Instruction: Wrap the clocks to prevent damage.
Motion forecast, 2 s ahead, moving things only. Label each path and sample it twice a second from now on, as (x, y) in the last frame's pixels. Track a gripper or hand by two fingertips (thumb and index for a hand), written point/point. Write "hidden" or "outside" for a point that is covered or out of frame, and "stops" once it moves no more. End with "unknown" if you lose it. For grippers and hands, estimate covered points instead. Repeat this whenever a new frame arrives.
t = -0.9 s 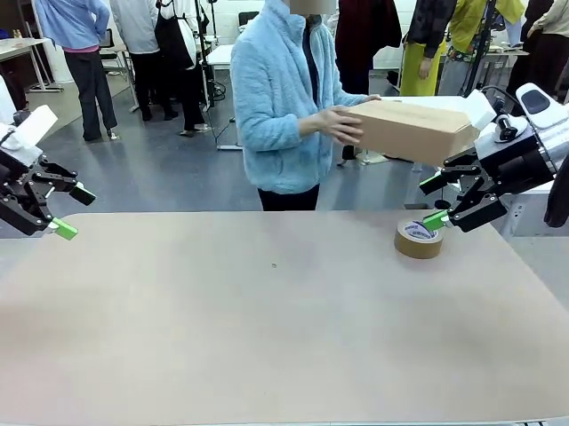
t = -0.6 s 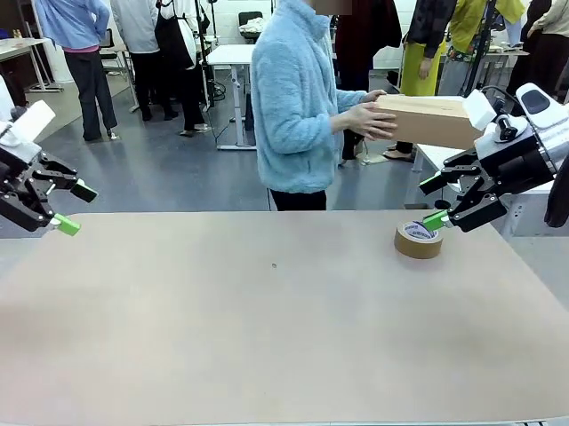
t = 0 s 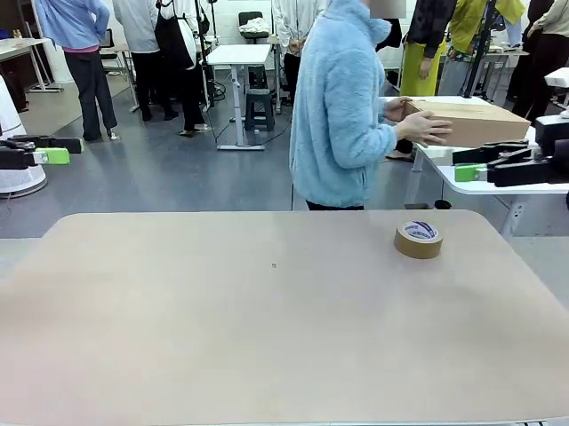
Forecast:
brown cardboard box: (464, 123) (481, 134) (496, 141) stops
hand on the left: (412, 99)/(416, 106) (432, 106)/(435, 114) (447, 116)/(449, 128) stops
hand on the right: (433, 114)/(453, 122) (460, 122)/(476, 133) (471, 135)/(491, 147) stops
robot's right gripper: (452, 161)/(454, 174) (457, 171)/(456, 180) stops

